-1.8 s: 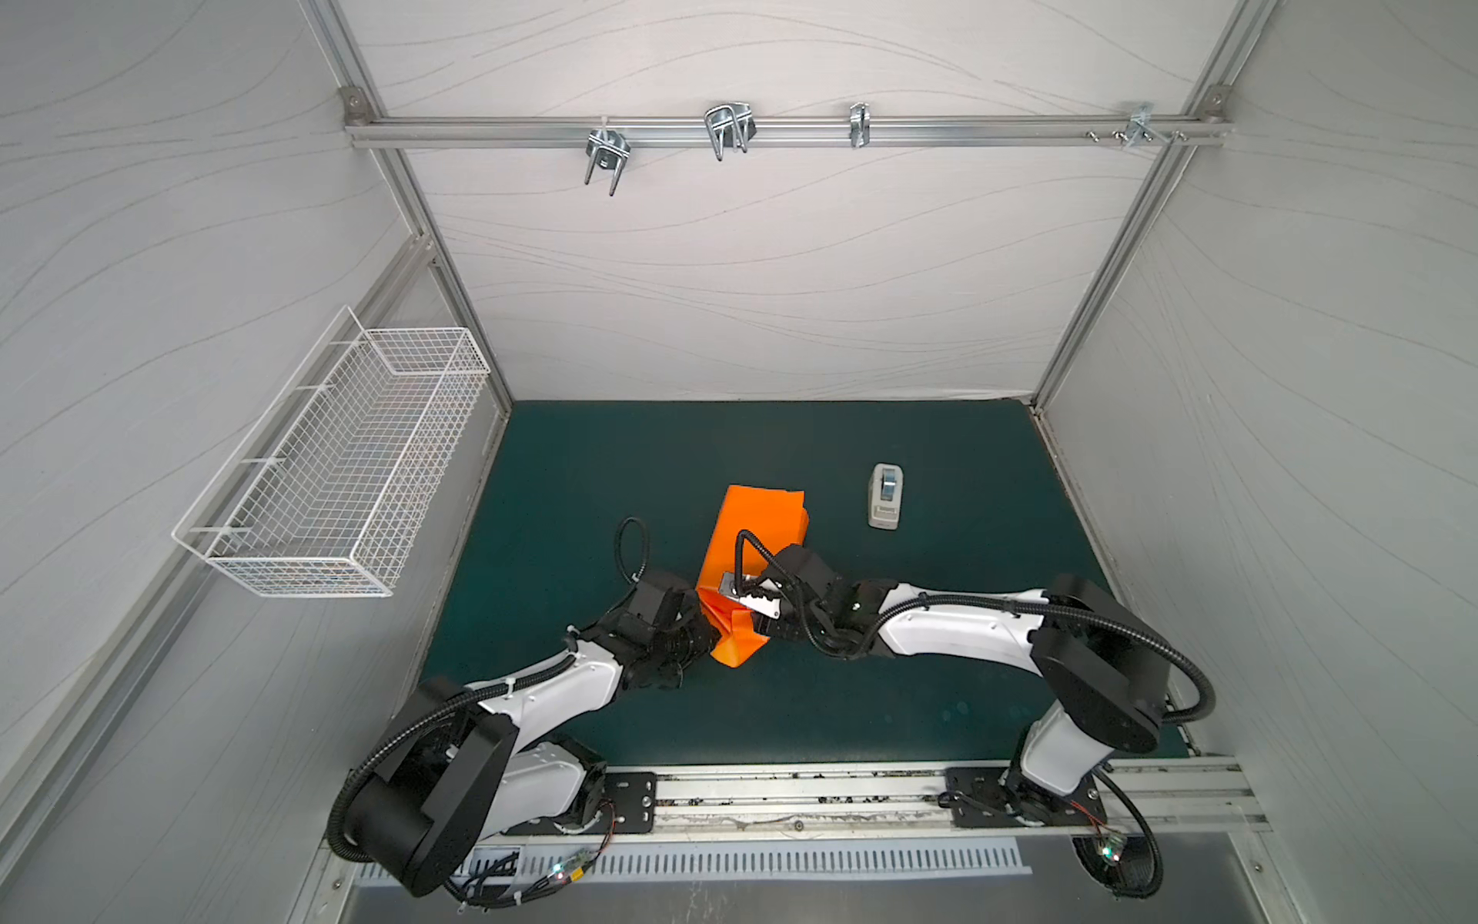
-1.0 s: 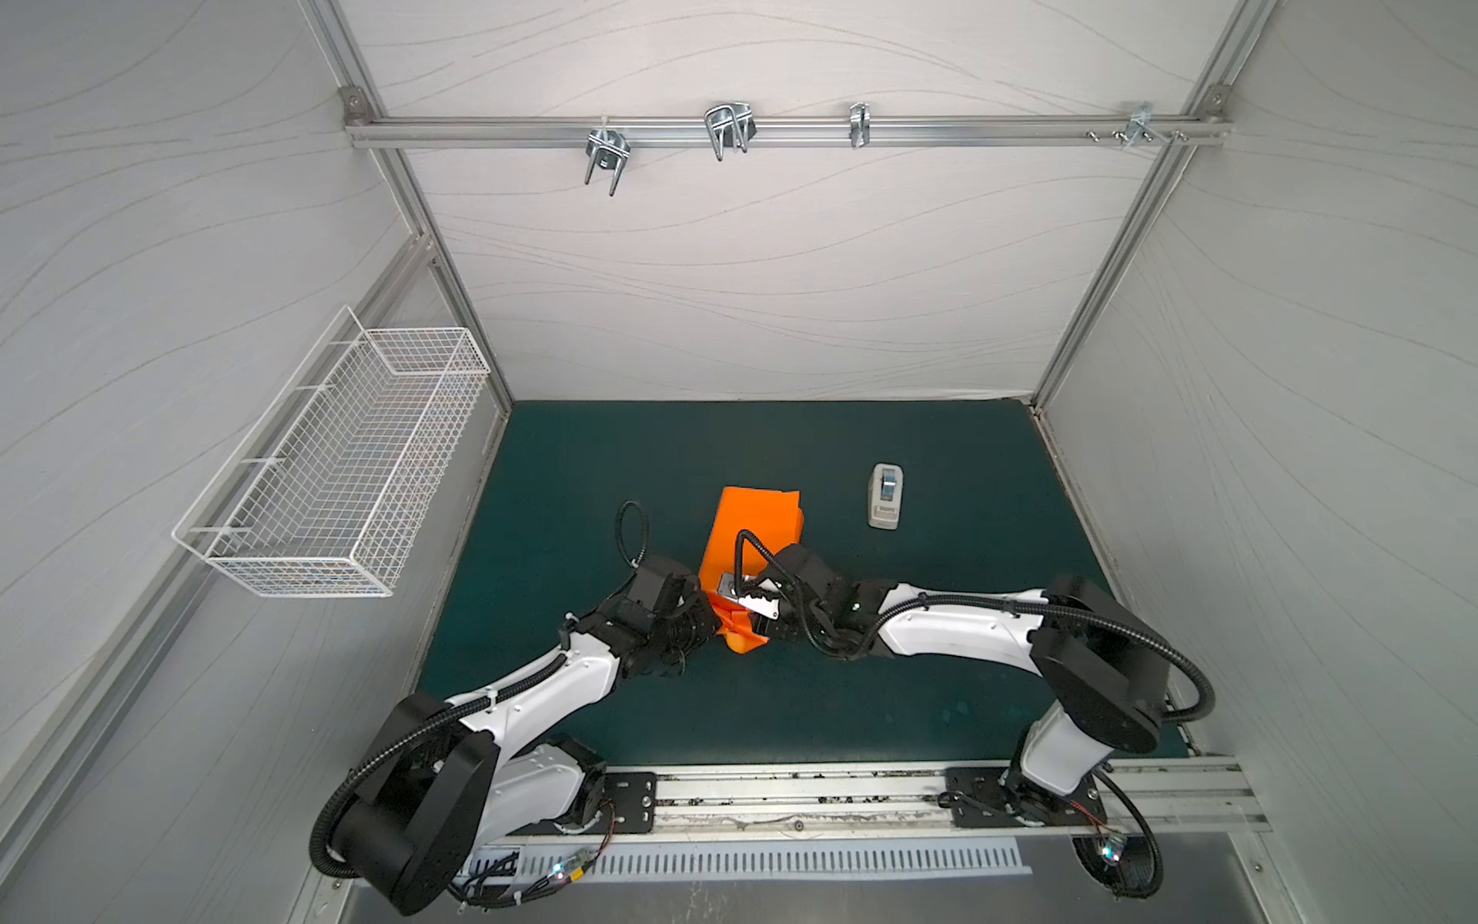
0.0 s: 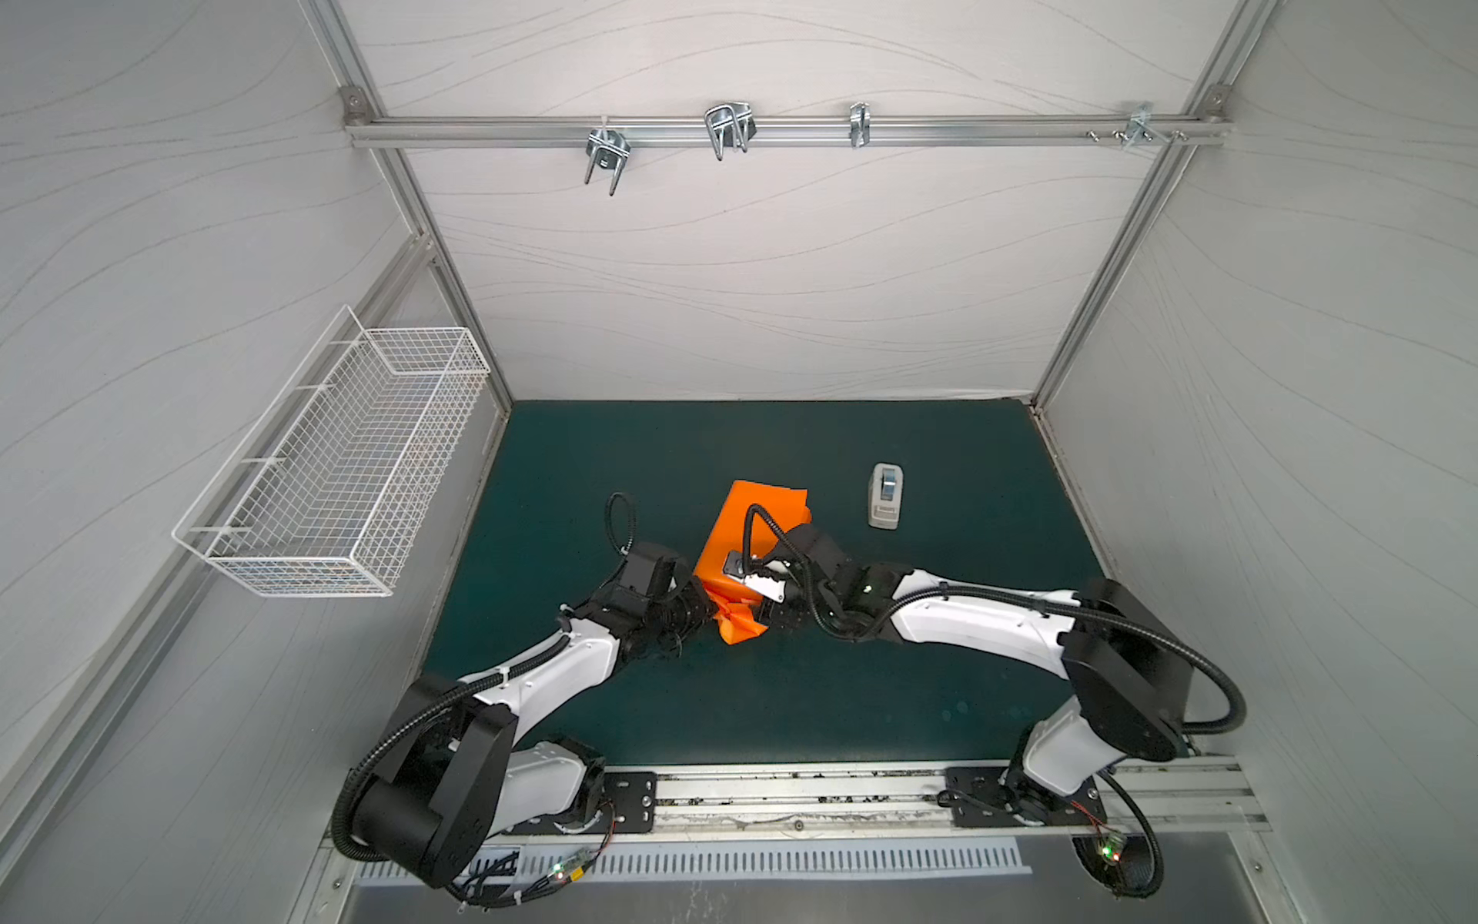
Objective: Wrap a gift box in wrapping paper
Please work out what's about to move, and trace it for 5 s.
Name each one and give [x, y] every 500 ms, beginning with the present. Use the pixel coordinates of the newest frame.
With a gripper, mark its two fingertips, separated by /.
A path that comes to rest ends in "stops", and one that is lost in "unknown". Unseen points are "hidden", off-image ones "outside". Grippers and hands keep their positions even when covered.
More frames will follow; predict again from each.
left gripper: [716, 610]/[707, 601] [716, 607]/[705, 597] [716, 605]/[704, 594] [710, 605]/[701, 592] [704, 605]/[697, 591] [705, 596]/[698, 585] [701, 595]/[694, 586] [699, 616]/[692, 606] [719, 600]/[712, 588] [730, 586]/[721, 575] [734, 580]/[723, 571]
right gripper: [755, 617]/[751, 601] [746, 643]/[741, 624] [736, 667]/[732, 646] [733, 652]/[730, 631] [730, 638]/[727, 617] [738, 630]/[736, 610] [742, 622]/[740, 601] [746, 617]/[744, 596] [746, 617]/[744, 596] [754, 616]/[754, 596] [774, 519]/[764, 505]

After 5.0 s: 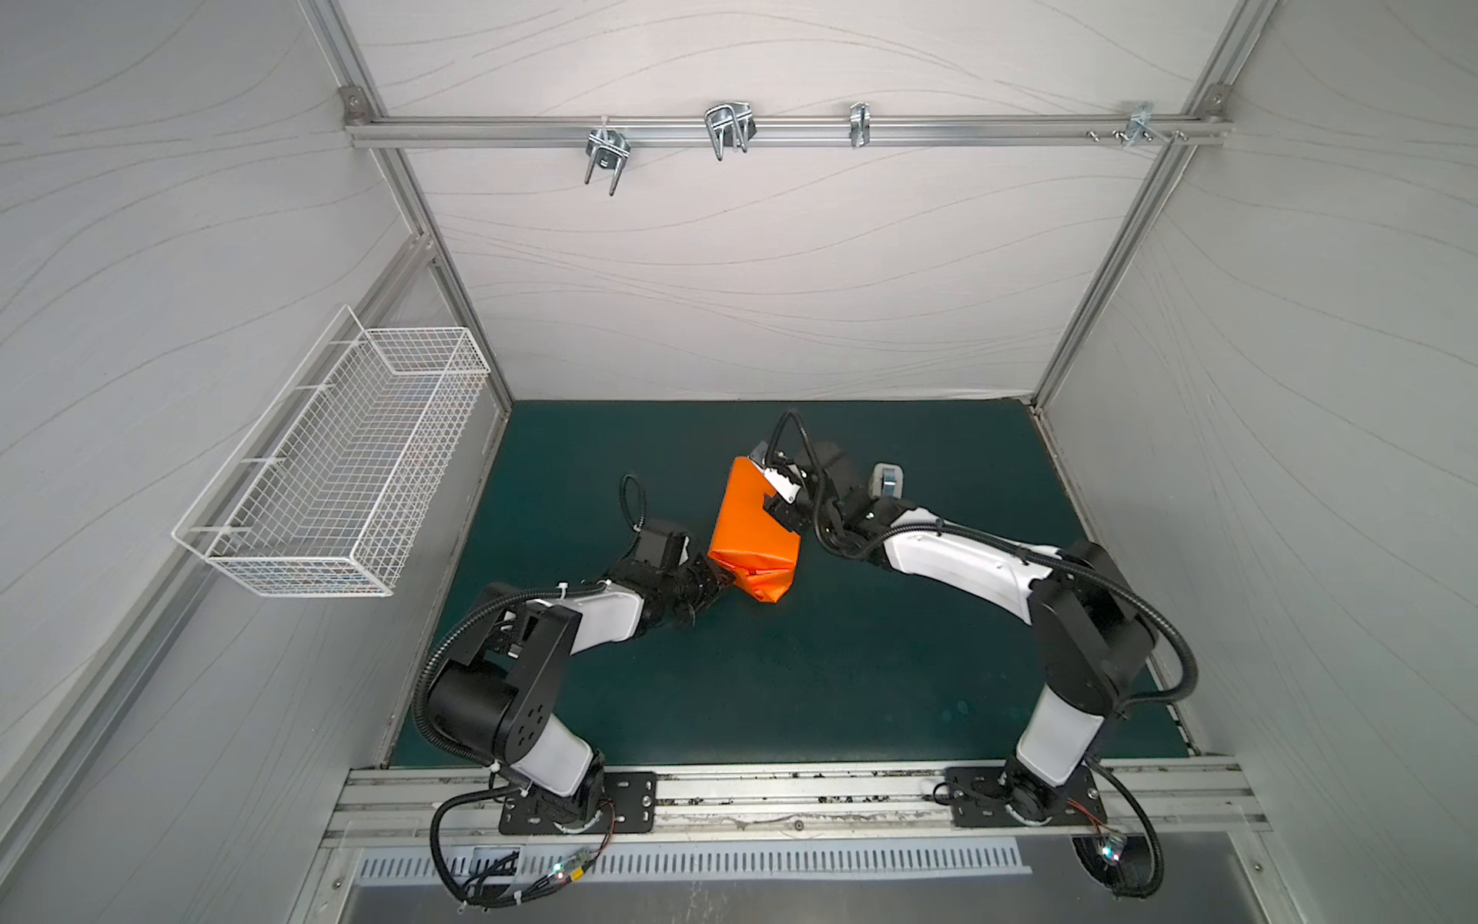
gift box in orange wrapping paper: [760, 524] [760, 524] [762, 524] [762, 528] [762, 532] [766, 547] [771, 559] stops
left gripper: [734, 580]/[723, 571] [734, 577]/[725, 571] [737, 577]/[725, 571] [737, 577]/[726, 570] [737, 576]/[727, 569] [732, 581]/[724, 574] [727, 589]/[717, 582] [725, 590]/[716, 583] [724, 593]/[715, 586] [721, 599]/[712, 592] [719, 614]/[711, 607]
right gripper: [774, 517]/[764, 504] [774, 538]/[764, 527] [776, 478]/[764, 462] [771, 495]/[760, 480] [766, 511]/[755, 499] [775, 531]/[760, 522] [788, 544]/[773, 534] [785, 562]/[772, 548] [771, 596]/[757, 579] [777, 581]/[763, 562] [776, 577]/[763, 559]

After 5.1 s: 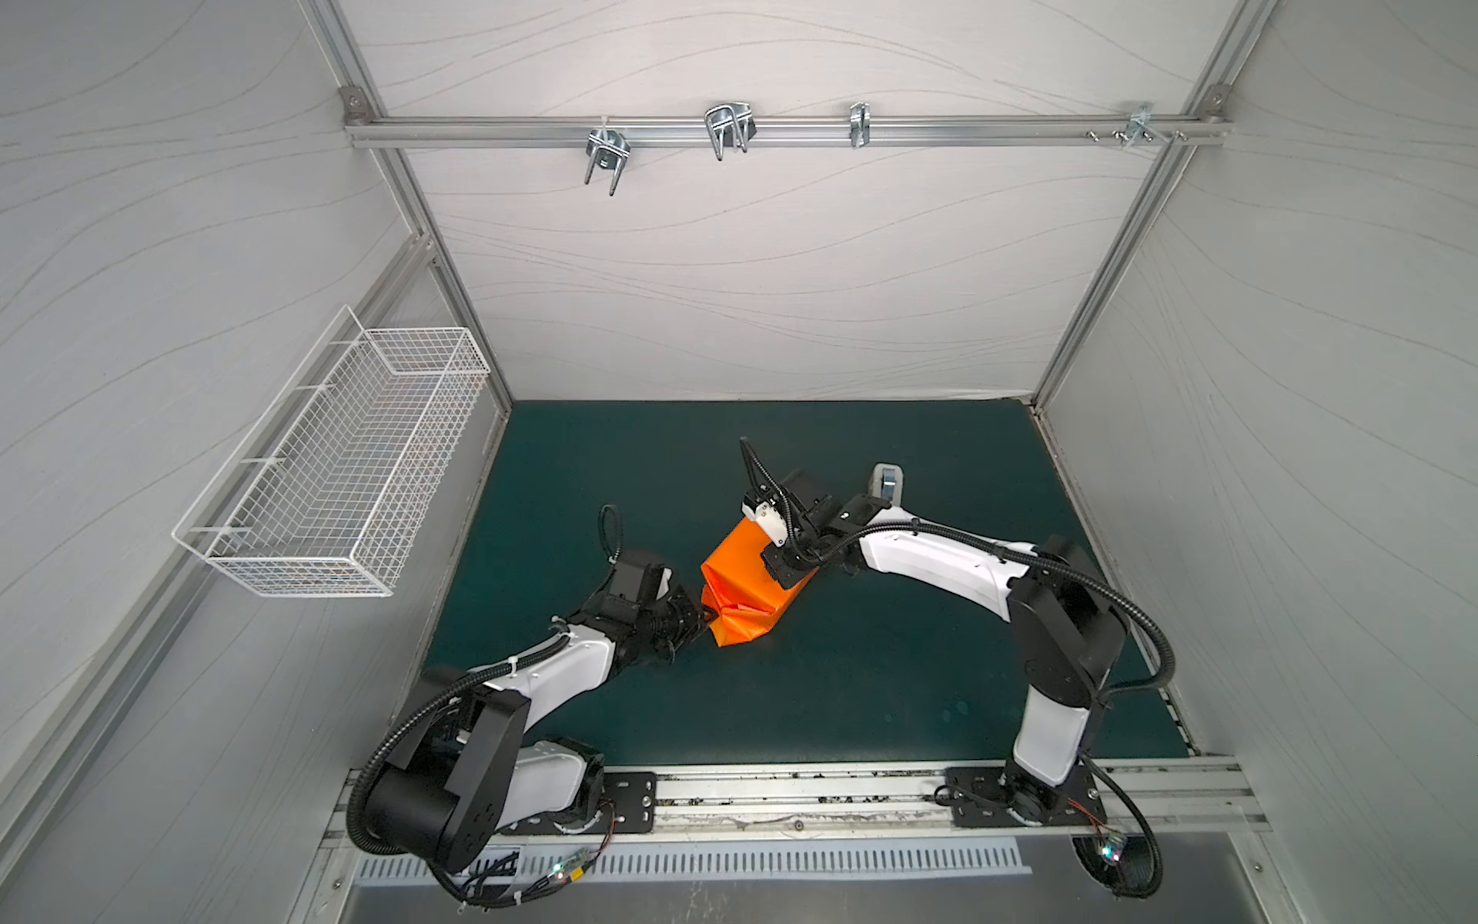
left gripper: [718, 617]/[711, 610] [721, 610]/[711, 603] [730, 586]/[721, 581] [729, 581]/[721, 576] [727, 573]/[722, 564] [727, 565]/[730, 546] [720, 575]/[724, 559] [704, 610]/[697, 603] [697, 612]/[696, 603] [700, 605]/[707, 593] [698, 602]/[710, 589]

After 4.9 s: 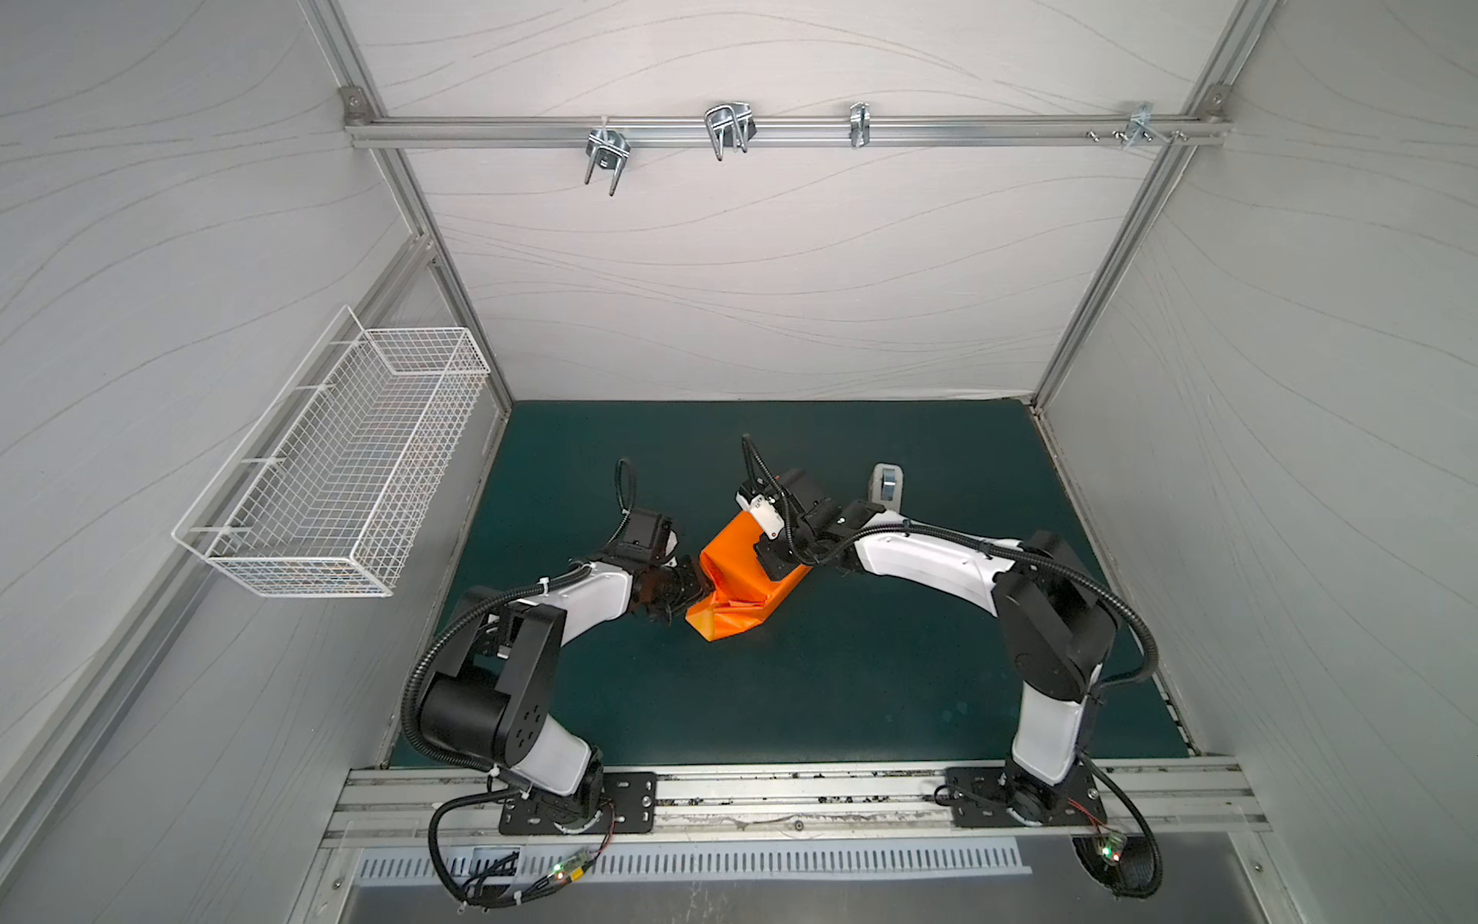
left gripper: [700, 601]/[714, 587] [691, 608]/[697, 596] [707, 598]/[718, 584] [712, 608]/[724, 598] [713, 618]/[723, 611] [711, 621]/[723, 614] [715, 610]/[726, 603] [721, 600]/[732, 593] [725, 596]/[734, 589] stops
right gripper: [771, 571]/[755, 547] [771, 571]/[755, 547] [771, 571]/[755, 547] [771, 571]/[755, 547] [776, 576]/[759, 554] [792, 598]/[776, 577] [779, 592]/[763, 571] [774, 588]/[757, 567] [774, 586]/[757, 565] [773, 593]/[757, 574] [768, 614]/[752, 598]

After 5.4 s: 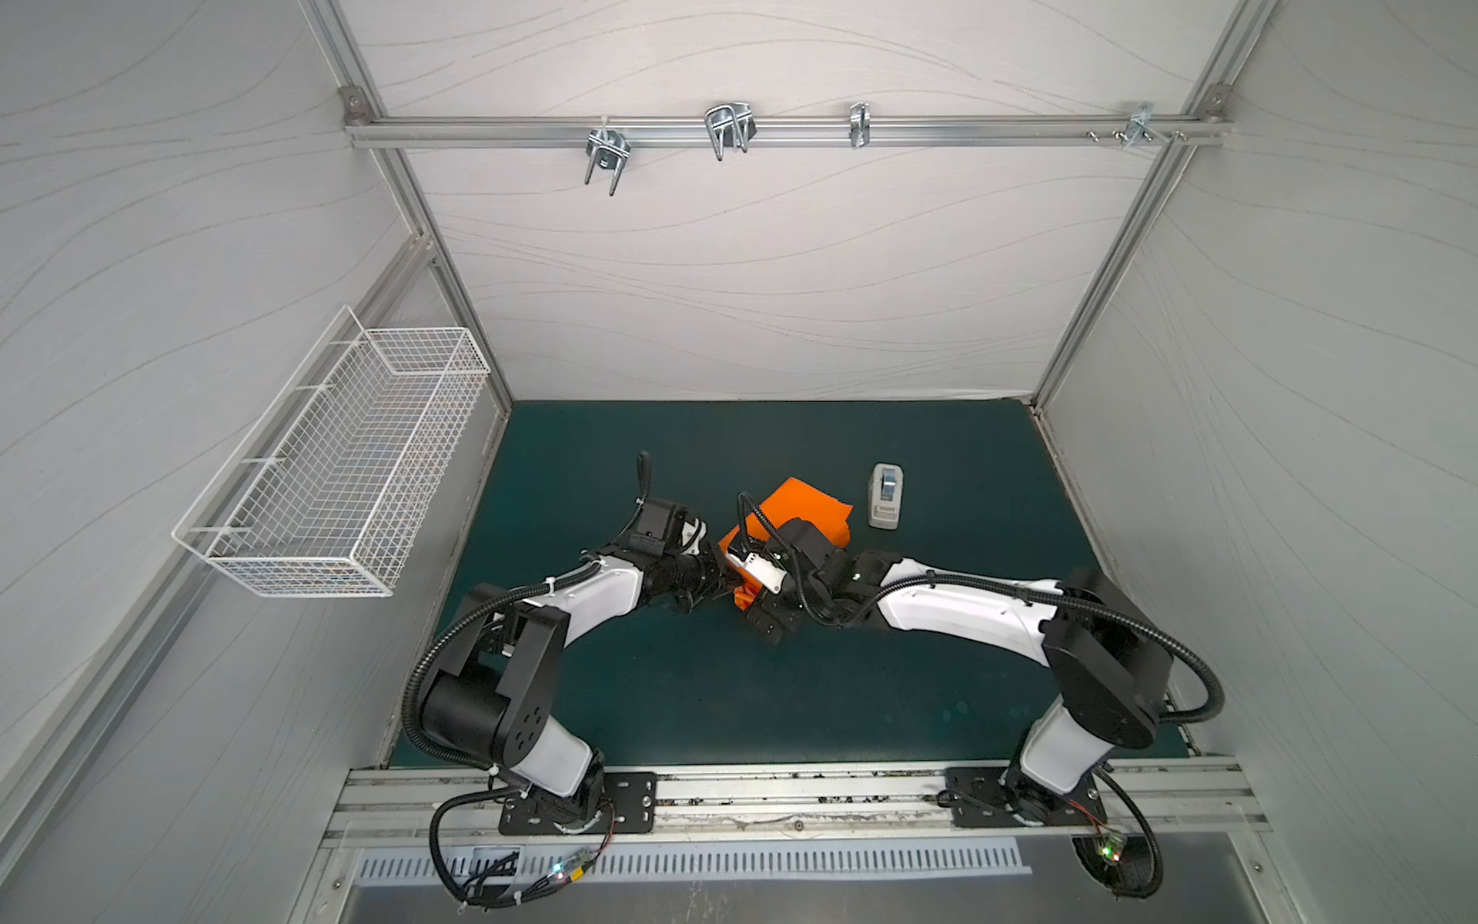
left gripper: [734, 587]/[744, 580] [734, 587]/[744, 580] [732, 587]/[741, 580] [707, 610]/[716, 601] [727, 608]/[727, 598] [742, 606]/[736, 596] [738, 607]/[731, 598] [718, 606]/[713, 595] stops

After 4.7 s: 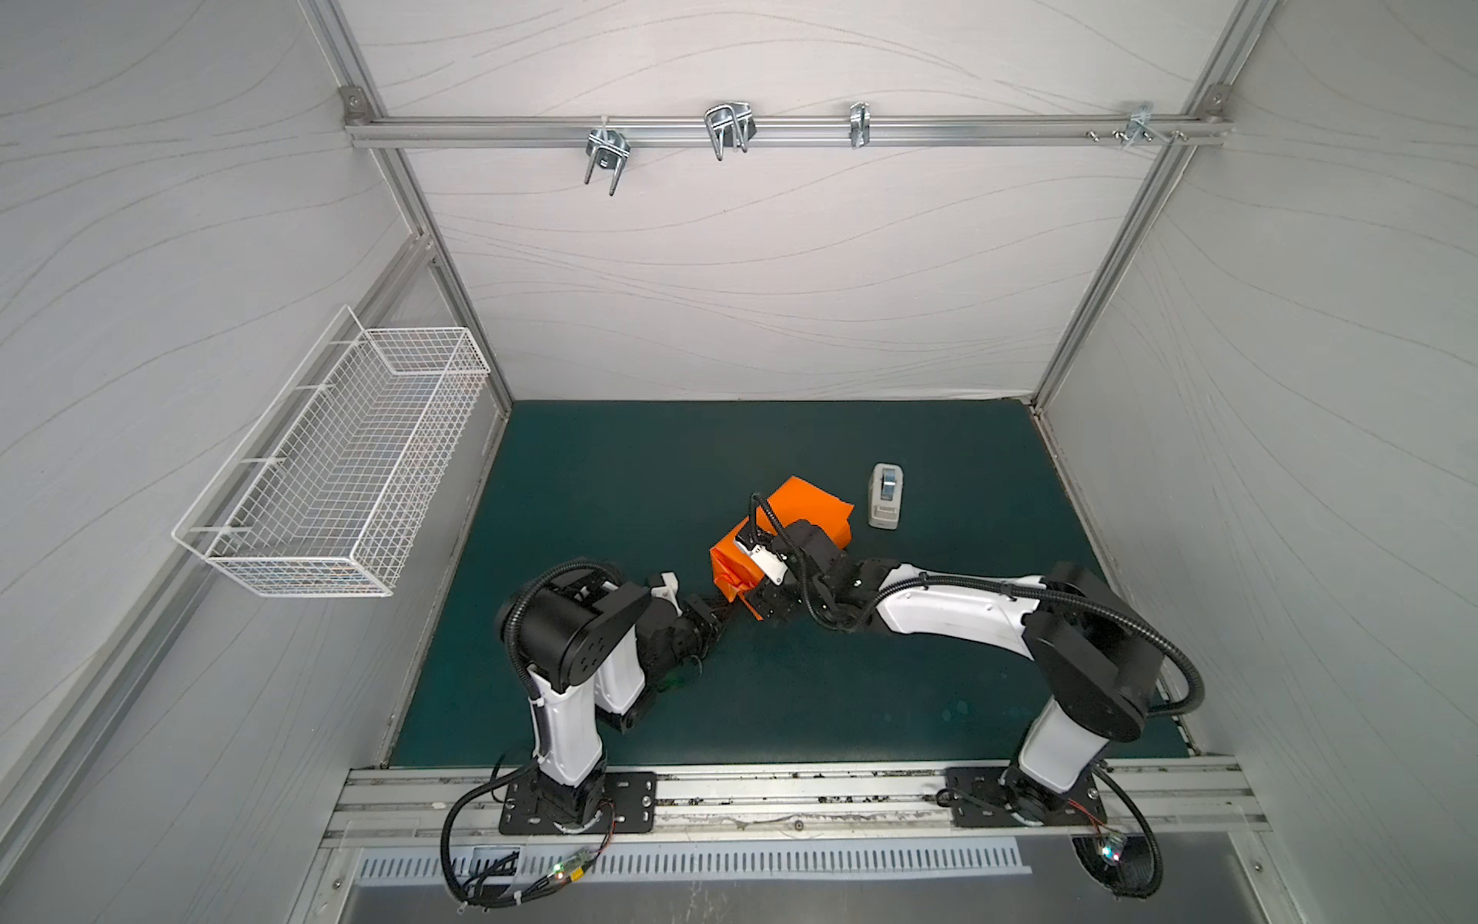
left gripper: [727, 614]/[714, 596] [724, 607]/[711, 591] [718, 605]/[707, 589] [717, 605]/[711, 588] [721, 601]/[721, 582] [723, 601]/[725, 580] [721, 598]/[724, 581] [721, 587]/[724, 579] [729, 573]/[728, 566] [733, 568]/[730, 556] [734, 568]/[730, 545]

